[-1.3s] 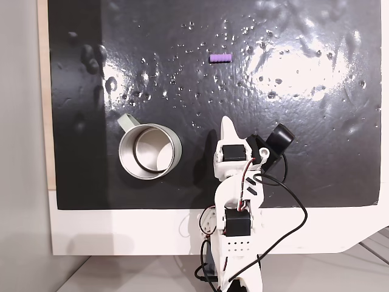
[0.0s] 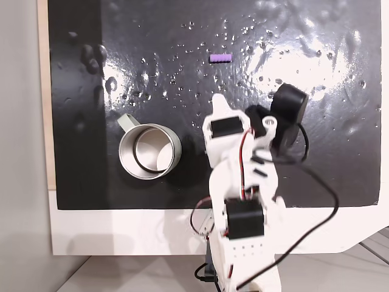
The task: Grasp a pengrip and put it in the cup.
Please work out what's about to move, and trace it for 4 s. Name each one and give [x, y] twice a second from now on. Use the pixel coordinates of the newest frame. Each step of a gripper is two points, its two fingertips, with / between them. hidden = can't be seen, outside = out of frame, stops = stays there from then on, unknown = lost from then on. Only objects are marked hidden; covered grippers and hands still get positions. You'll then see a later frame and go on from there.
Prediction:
purple pen grip: [221, 58] hidden hidden hidden hidden hidden [232, 41] hidden hidden
gripper: [218, 96]/[218, 96] [220, 72]/[223, 45] [222, 68]/[227, 40] [220, 72]/[224, 47] [221, 72]/[221, 70] [231, 46]/[231, 44] [202, 58]/[202, 56] [152, 128]/[151, 127] [150, 153]/[144, 148]

